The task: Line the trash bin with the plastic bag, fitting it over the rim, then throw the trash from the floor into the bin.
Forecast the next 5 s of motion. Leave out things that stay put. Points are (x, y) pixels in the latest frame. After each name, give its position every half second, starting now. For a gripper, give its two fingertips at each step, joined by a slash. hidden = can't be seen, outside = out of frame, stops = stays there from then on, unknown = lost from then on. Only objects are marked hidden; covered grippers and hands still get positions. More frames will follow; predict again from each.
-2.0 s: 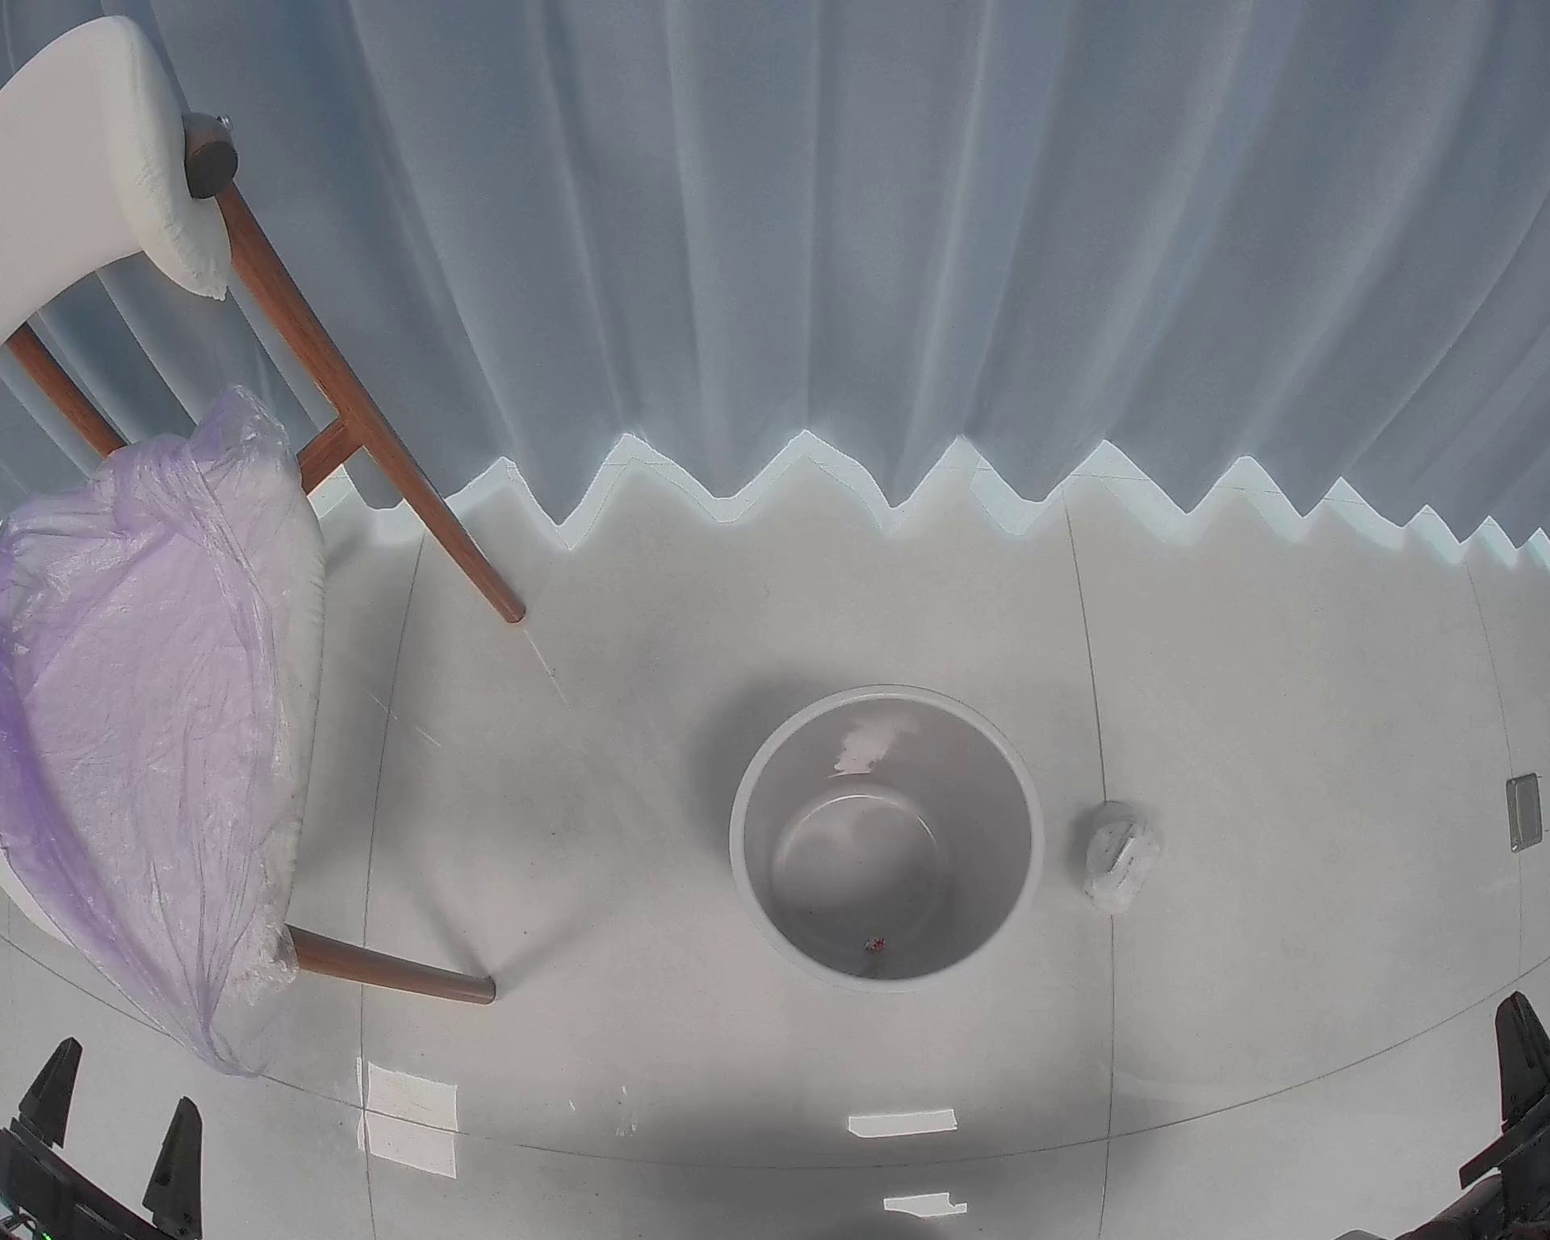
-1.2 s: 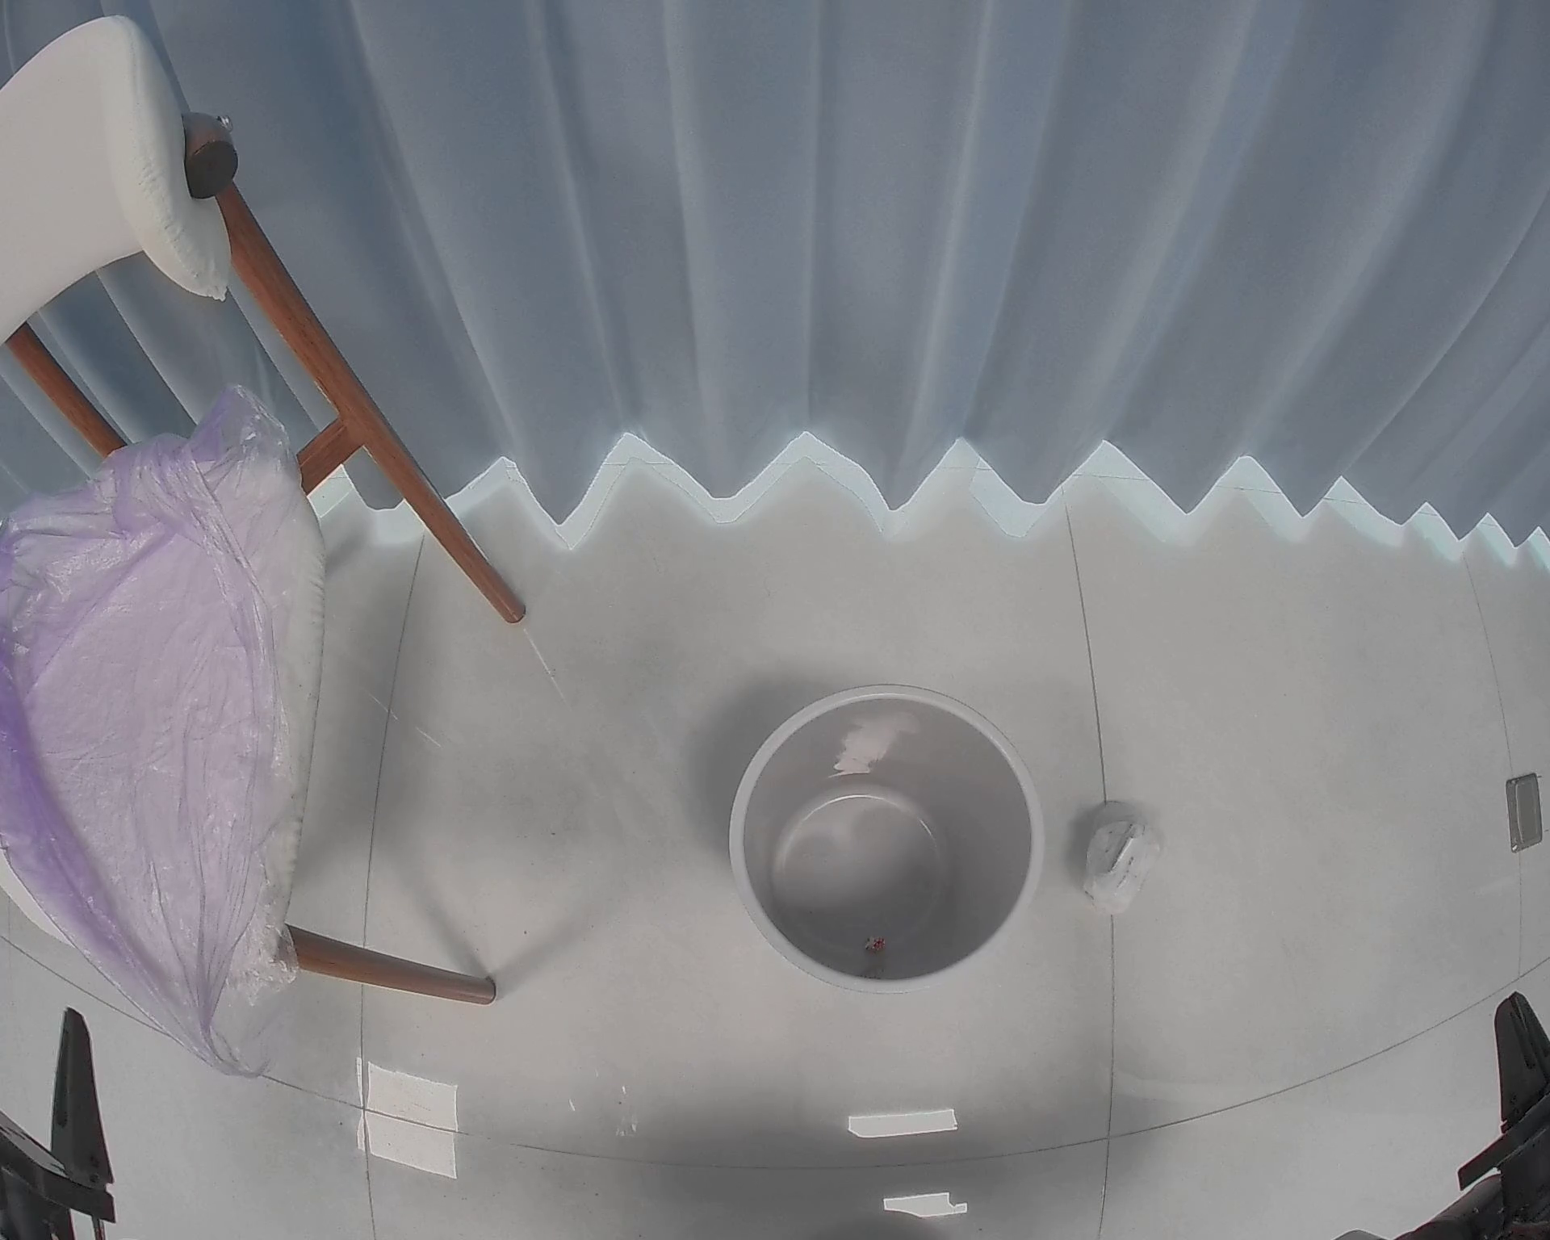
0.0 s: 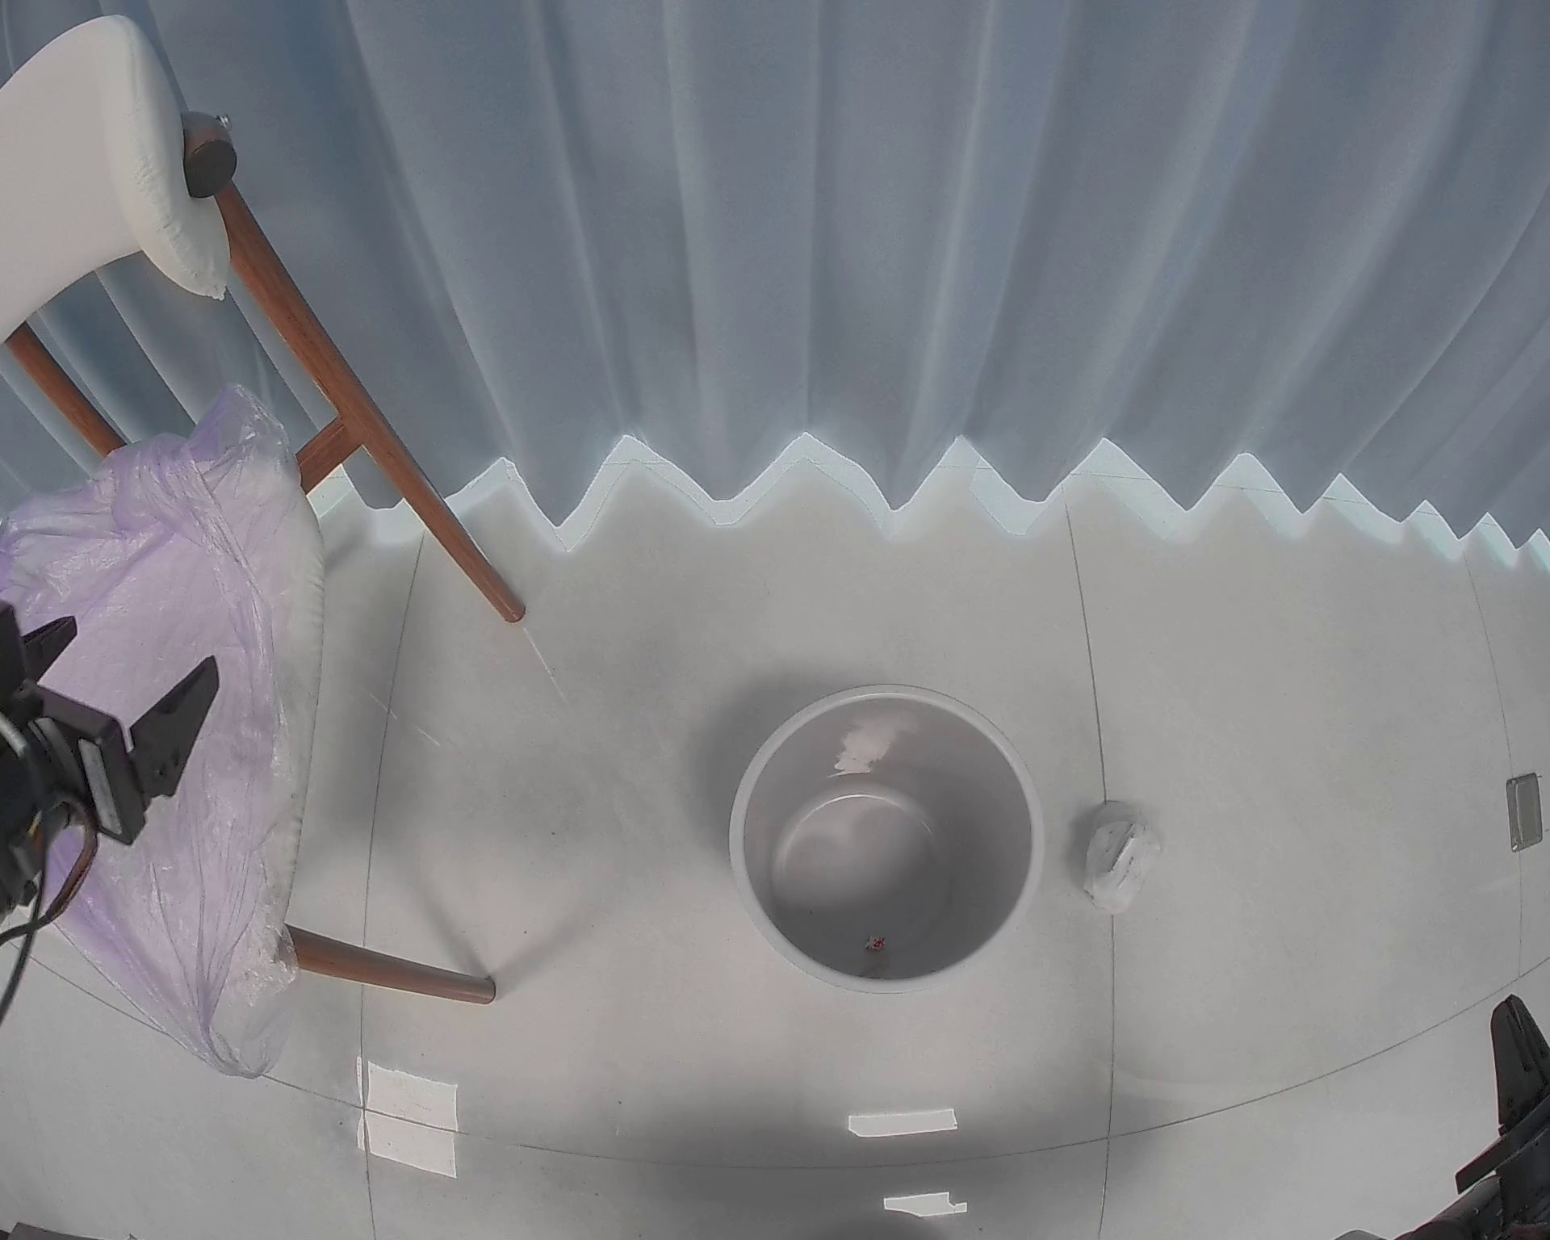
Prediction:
purple plastic bag: (150, 712) (150, 712) (150, 712) (150, 712) (150, 712) (213, 710) (434, 681) (787, 648) (1073, 711) (1050, 753) (1027, 796)
robot's left gripper: (76, 625)/(210, 669) (188, 617)/(344, 672) (189, 689)/(327, 750) (198, 659)/(315, 705) (241, 671)/(248, 673) (334, 645)/(341, 648) (526, 540)/(536, 543) (860, 297)/(875, 298) (1028, 394)/(1042, 394) (815, 555)/(824, 553) (914, 875)/(925, 878)

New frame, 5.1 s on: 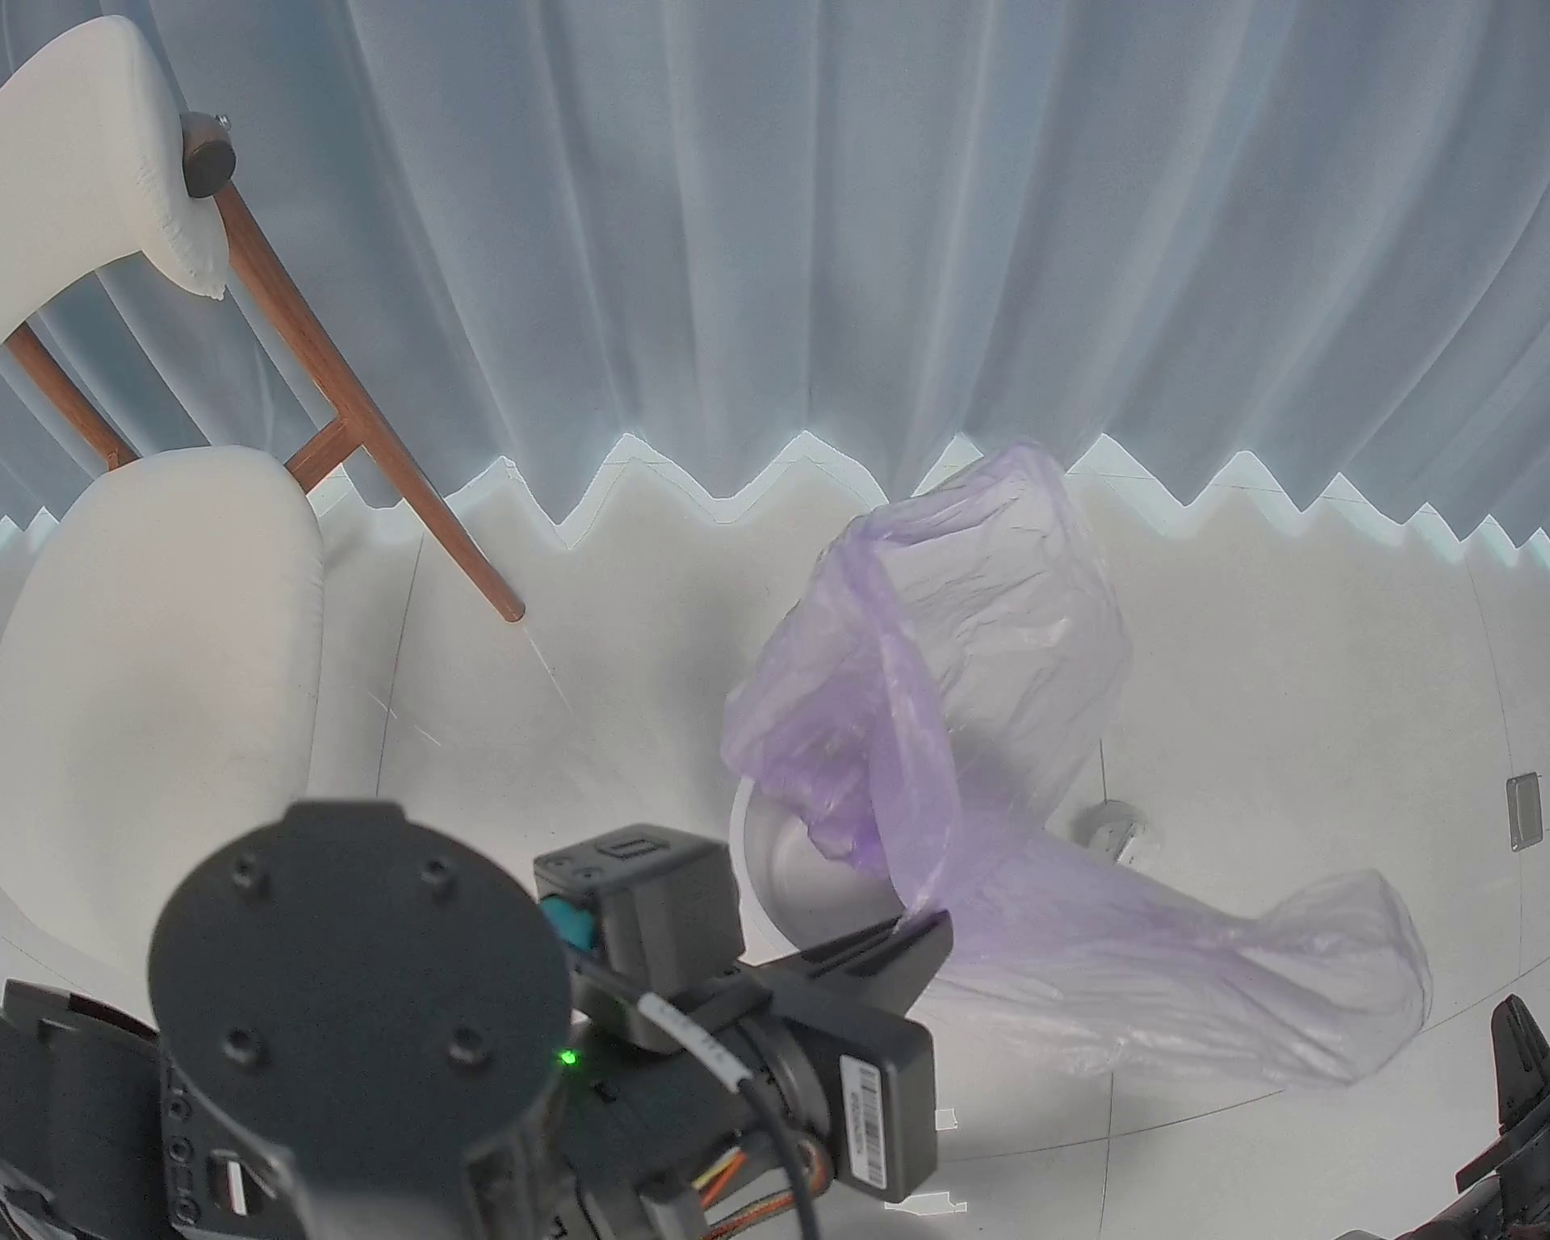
purple plastic bag: (1022, 804) (919, 809) (816, 765) (867, 717) (860, 707) (854, 728) (844, 741) (830, 750) (801, 754) (794, 760) (835, 800)
robot's left gripper: (932, 925)/(943, 927) (820, 828)/(830, 829) (758, 530)/(766, 526) (770, 531)/(777, 527) (733, 544)/(741, 541) (727, 549)/(735, 547) (723, 550)/(732, 548) (731, 562)/(740, 560) (748, 581)/(756, 579) (789, 595)/(797, 594) (935, 792)/(941, 799)
robot's right gripper: (1501, 1011)/(1505, 1008) (1501, 1011)/(1505, 1008) (1500, 1012)/(1505, 1009) (1500, 1012)/(1505, 1008) outside (1425, 876)/(1429, 874) (1188, 914)/(1193, 912) (1005, 798)/(1011, 797) (851, 827)/(857, 826) (890, 919)/(896, 918) (1145, 853)/(1150, 854)

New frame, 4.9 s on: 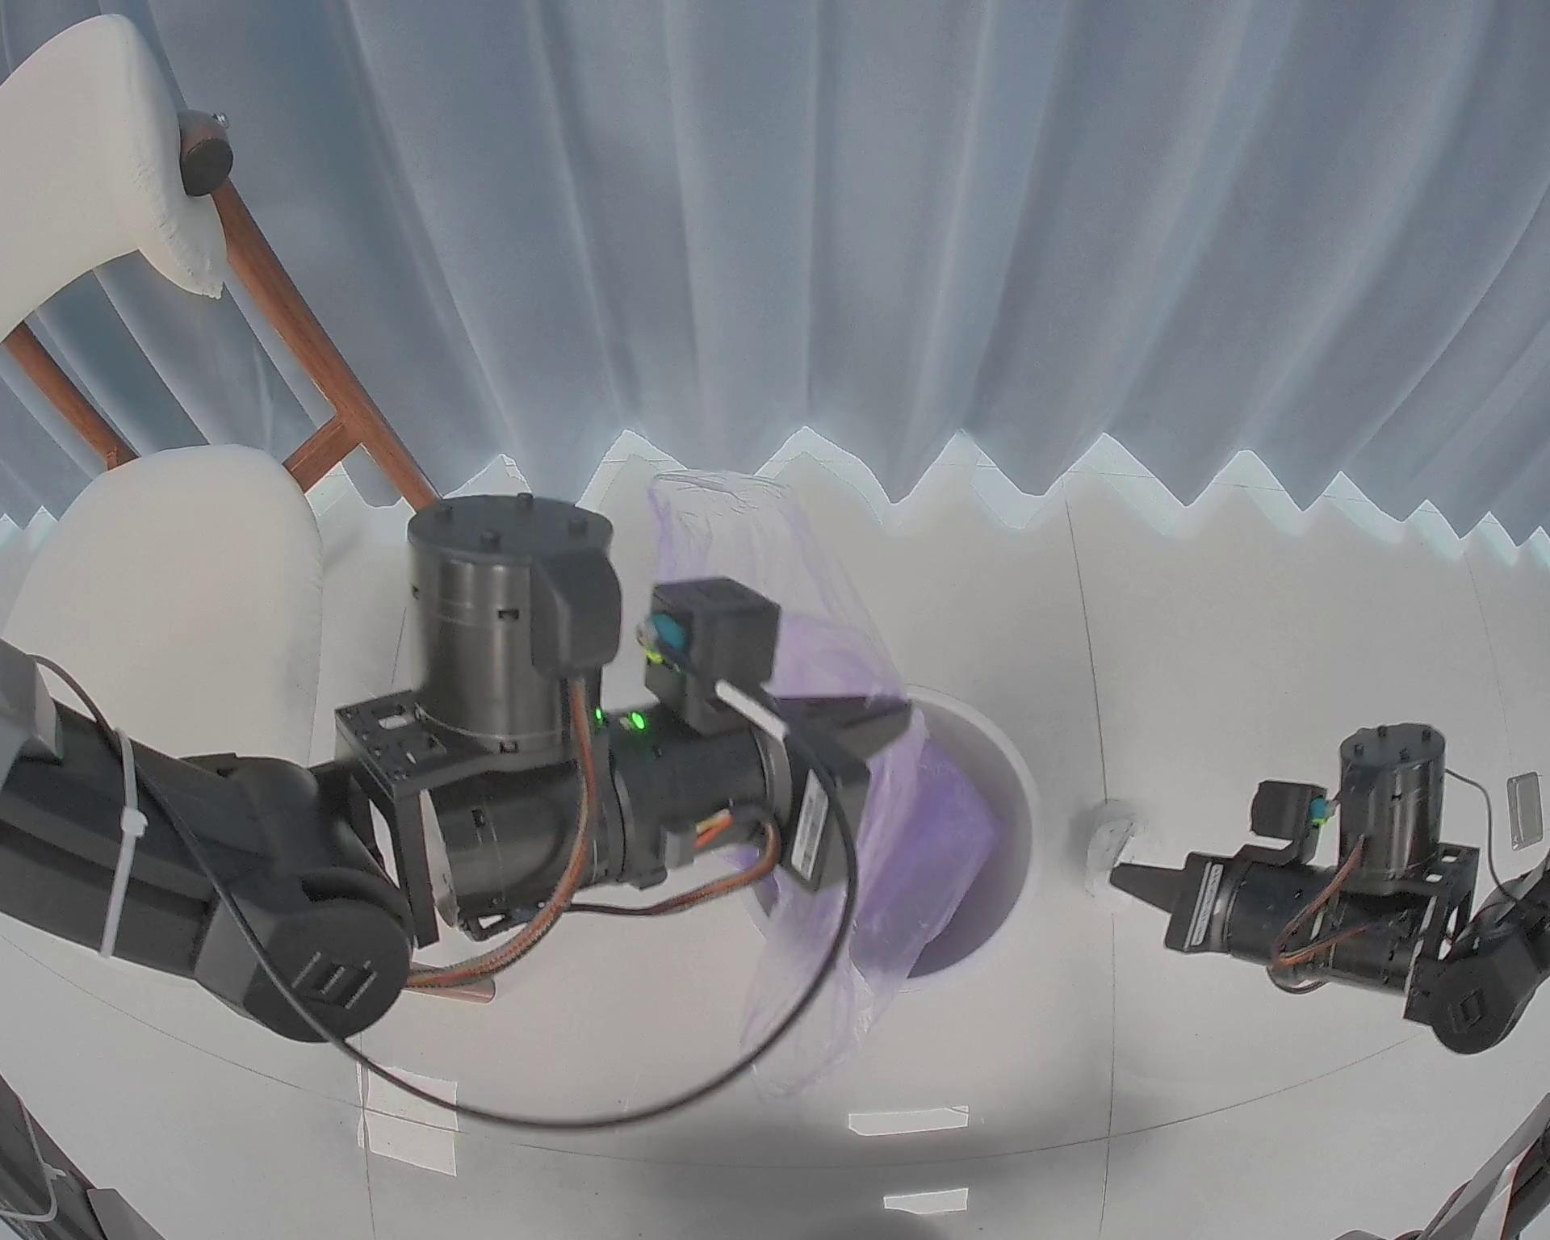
purple plastic bag: (823, 777) (852, 879) (838, 922) (835, 890) (851, 839) (867, 820) (883, 823) (890, 847) (891, 852) (891, 851) (892, 836)
robot's left gripper: (896, 706)/(904, 710) (917, 1127)/(918, 1136) (891, 1168)/(891, 1177) (902, 1105)/(903, 1114) (900, 974)/(902, 983) (915, 804)/(921, 810) (959, 935)/(966, 941) (940, 1000)/(945, 1006) (936, 998)/(942, 1004) (934, 991)/(940, 997) (931, 957)/(940, 964)
robot's right gripper: (1115, 882)/(1120, 882) (1091, 742)/(1095, 743) (925, 675)/(928, 675) (855, 887)/(858, 884) (952, 883)/(955, 881) (1053, 882)/(1057, 880) (1091, 758)/(1138, 756) (1018, 682)/(1112, 681) (1010, 796)/(1104, 760) (960, 770)/(1056, 741) (988, 736)/(994, 734)

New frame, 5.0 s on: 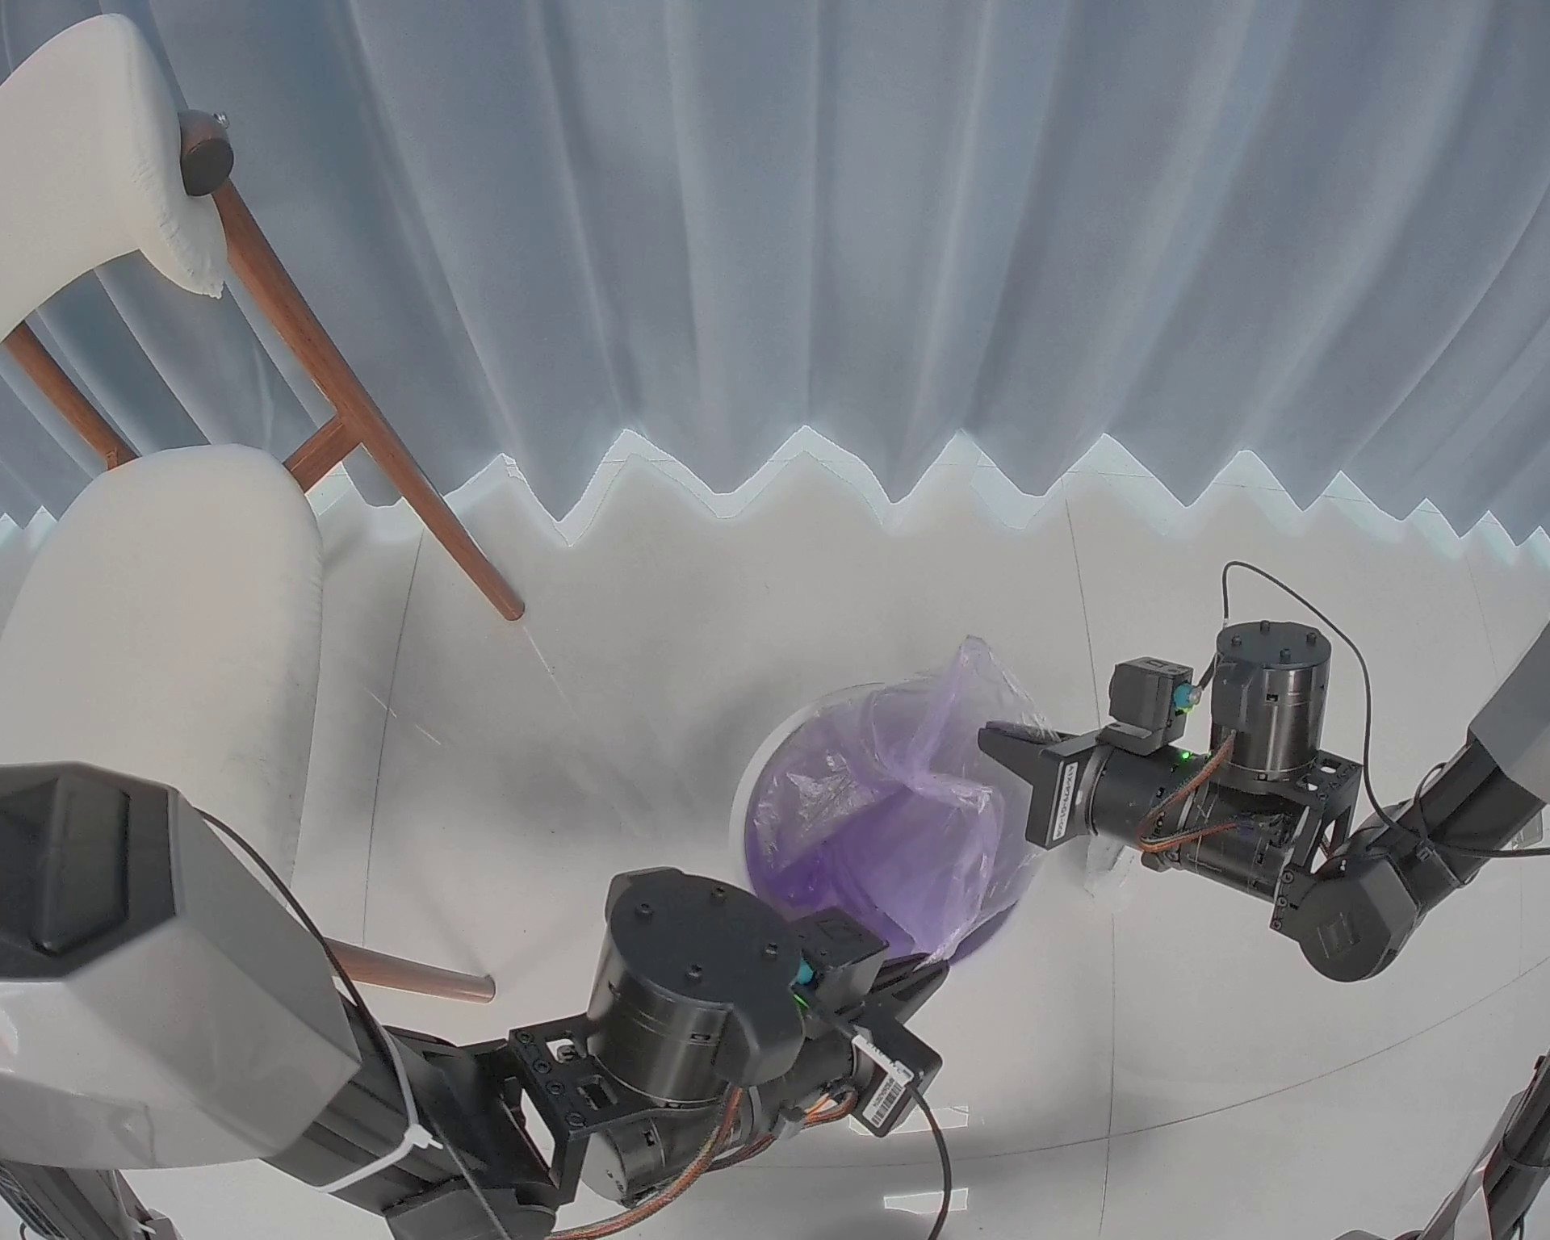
purple plastic bag: (891, 838) (896, 825) (901, 824) (906, 824) (913, 835) (916, 837) (917, 828) (922, 829) (931, 841) (939, 852) (941, 857)
robot's left gripper: (932, 962)/(939, 968) (836, 867)/(990, 955) (742, 932)/(880, 1021) (815, 919)/(821, 924) (759, 941)/(780, 957) (742, 890)/(860, 995) (797, 857)/(912, 944) (697, 772)/(825, 803) (679, 745)/(791, 696) (650, 721)/(771, 703) (701, 801)/(811, 875)
robot's right gripper: (987, 742)/(993, 740) (1022, 717)/(1028, 715) (1021, 697)/(1026, 696) (1020, 689)/(1025, 688) (1023, 703)/(1029, 702) (1022, 713)/(1028, 712) (1025, 717)/(1031, 716) (1096, 716)/(1100, 716) (1097, 708)/(1102, 707) (1102, 744)/(1107, 743) (1103, 764)/(1108, 763)

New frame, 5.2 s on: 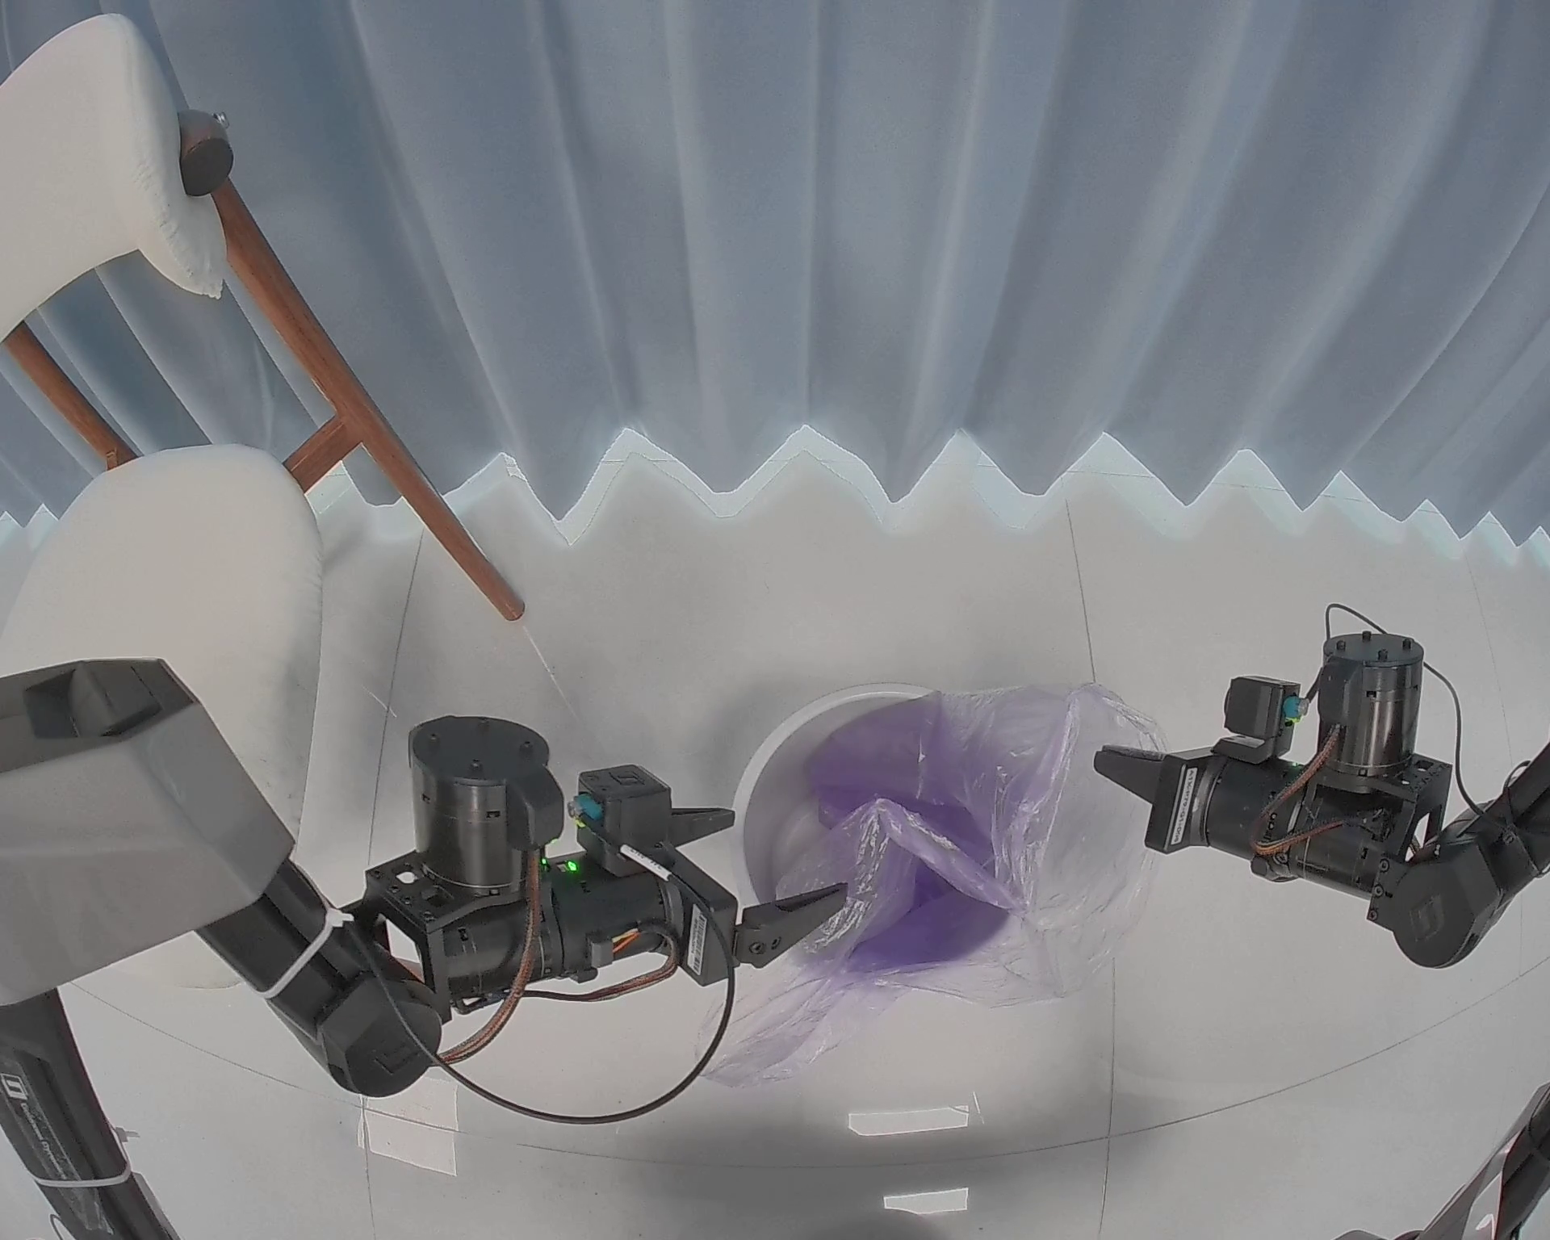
purple plastic bag: (942, 860) (939, 855) (898, 819) (869, 771) (864, 727) (880, 735) (892, 775) (896, 788) (896, 797) stops
robot's left gripper: (731, 815)/(838, 888) (831, 895)/(843, 901) (740, 749)/(745, 748) (721, 644)/(726, 642) (674, 601)/(679, 598) (666, 718)/(672, 716) (661, 791)/(666, 790) (648, 821)/(676, 814) (622, 920)/(730, 913) (623, 945)/(731, 939) (690, 837)/(797, 763)
robot's right gripper: (1102, 765)/(1107, 764) (1094, 762)/(1099, 761) (1094, 728)/(1099, 729) (1055, 645)/(1060, 646) (1050, 613)/(1055, 614) (1075, 644)/(1079, 646) (1098, 712)/(1102, 713) (1092, 716)/(1142, 726) (1116, 813)/(1188, 822) (1137, 884)/(1209, 882) (1132, 882)/(1203, 877)

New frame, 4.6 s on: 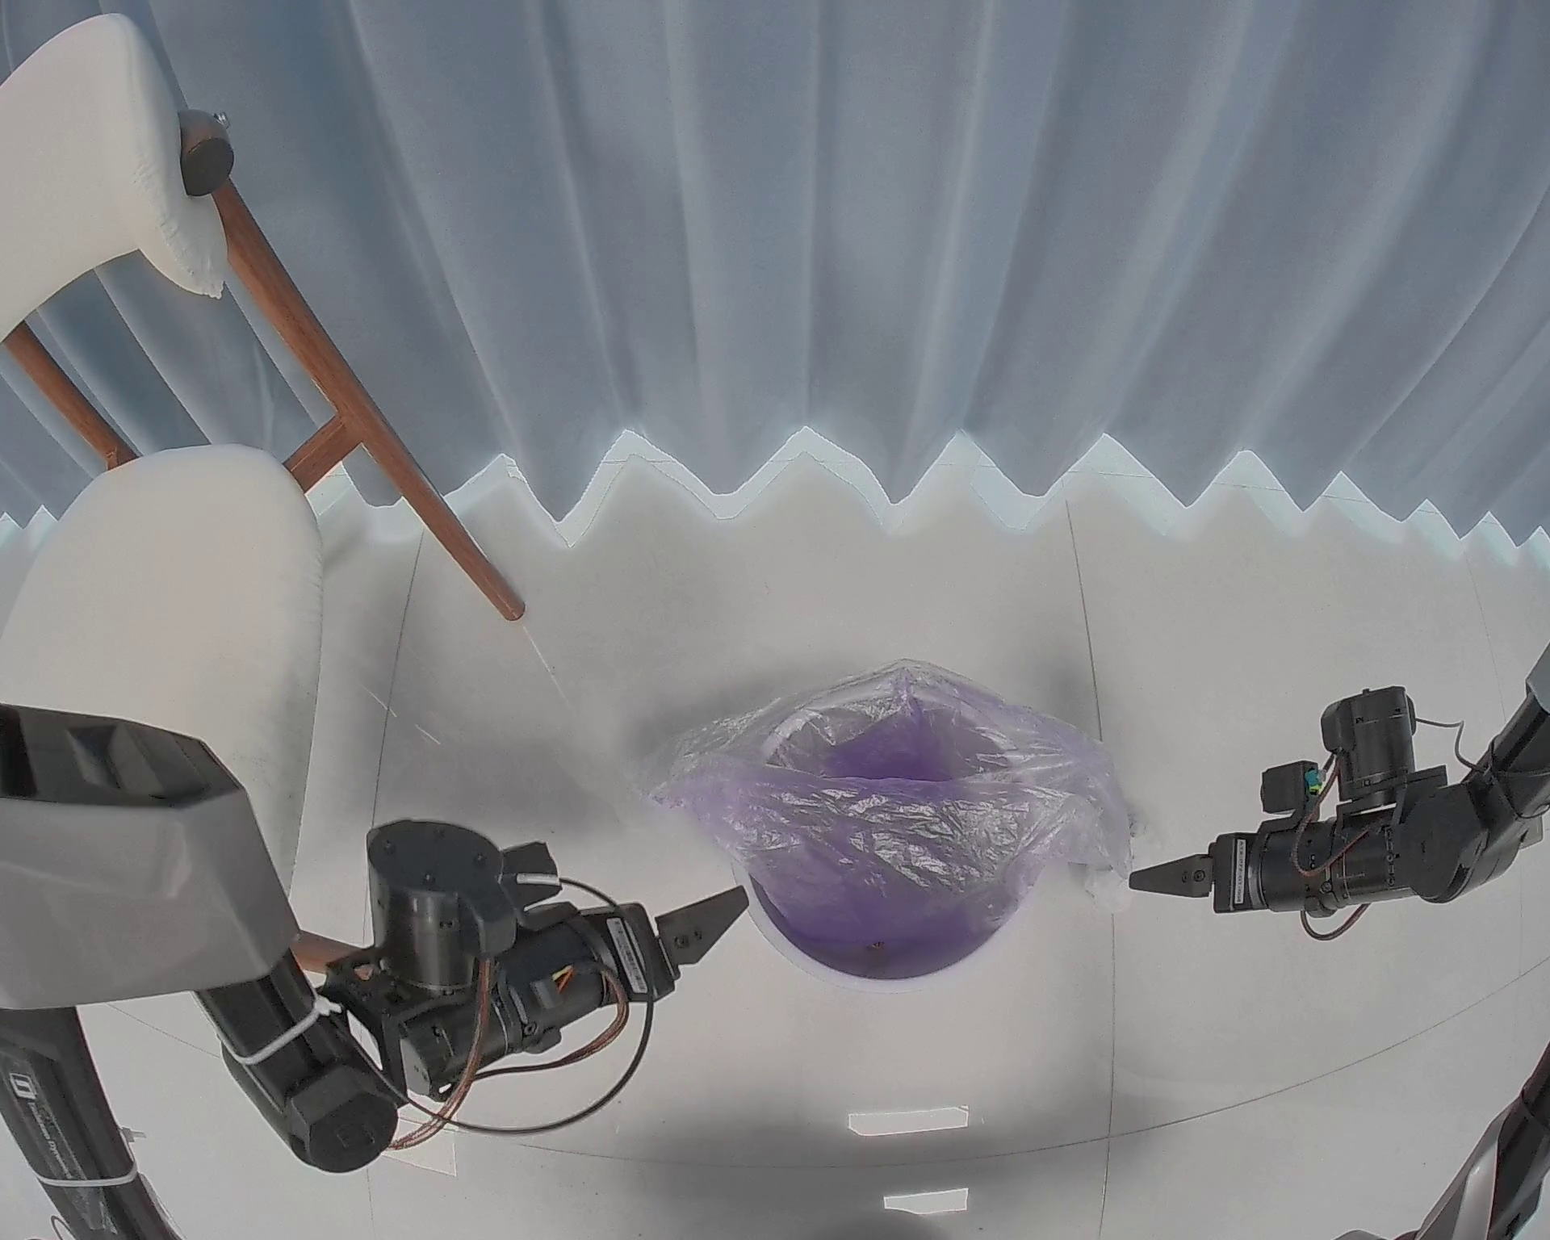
purple plastic bag: (894, 804) (896, 804) (898, 804) (900, 804) (904, 808) (902, 816) (894, 820) (894, 824) (894, 828) (895, 836) (907, 848)
robot's left gripper: (631, 910)/(739, 895) (716, 799)/(818, 704) (782, 812)/(858, 666) (786, 849)/(858, 716) (840, 870)/(844, 864) (882, 1029)/(887, 1025) (879, 1072)/(885, 1068) (877, 1078)/(883, 1074) (878, 1082)/(884, 1078) (864, 1074)/(870, 1071) (854, 1101)/(860, 1099)
robot's right gripper: (1137, 886)/(1208, 883) (1130, 879)/(1202, 873) (1126, 875)/(1197, 869) (1123, 873)/(1194, 867) (1121, 870)/(1193, 864) (1149, 845)/(1219, 846) (1078, 859)/(1152, 843) (1026, 849)/(1112, 837) (992, 846)/(1058, 843) (1095, 867)/(1100, 867) (1097, 888)/(1102, 888)

